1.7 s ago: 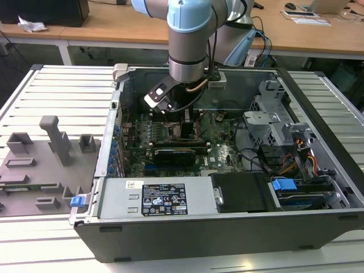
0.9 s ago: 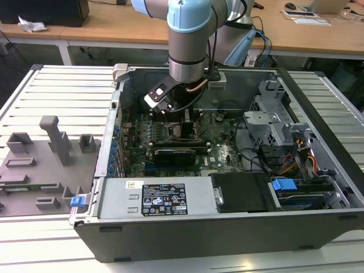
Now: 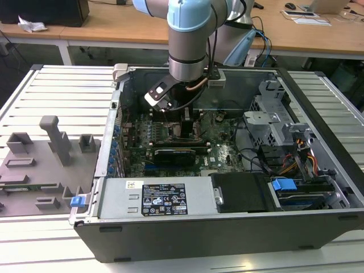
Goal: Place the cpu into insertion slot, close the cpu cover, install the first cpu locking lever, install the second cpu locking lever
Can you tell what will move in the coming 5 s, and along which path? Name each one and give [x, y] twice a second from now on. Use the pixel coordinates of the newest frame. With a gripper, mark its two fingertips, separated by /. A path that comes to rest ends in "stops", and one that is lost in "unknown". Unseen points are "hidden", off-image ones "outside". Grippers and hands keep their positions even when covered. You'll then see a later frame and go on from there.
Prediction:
gripper: [184, 138]/[183, 125] [184, 138]/[183, 124] [184, 136]/[183, 123] [184, 135]/[183, 125] [184, 131]/[184, 130] [184, 131]/[184, 130] stops

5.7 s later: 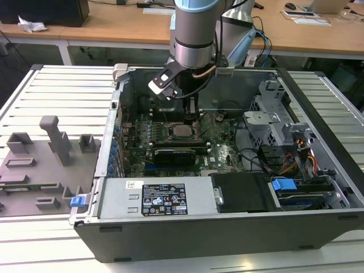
gripper: [188, 126]/[187, 126] [188, 124]/[188, 124] [188, 123]/[188, 123] [189, 120]/[189, 119] [189, 117]/[189, 117] [191, 117]/[191, 116] [192, 116]/[192, 115] [193, 112]/[192, 112] [195, 110]/[195, 110] [196, 107]/[195, 106] [197, 105]/[197, 105]

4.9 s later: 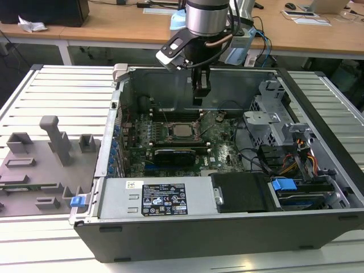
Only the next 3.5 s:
gripper: [196, 105]/[196, 105] [198, 102]/[198, 102] [201, 101]/[201, 101] [206, 104]/[206, 104] [208, 109]/[208, 108] [212, 110]/[212, 110] [215, 113]/[215, 113] [218, 115]/[218, 115]

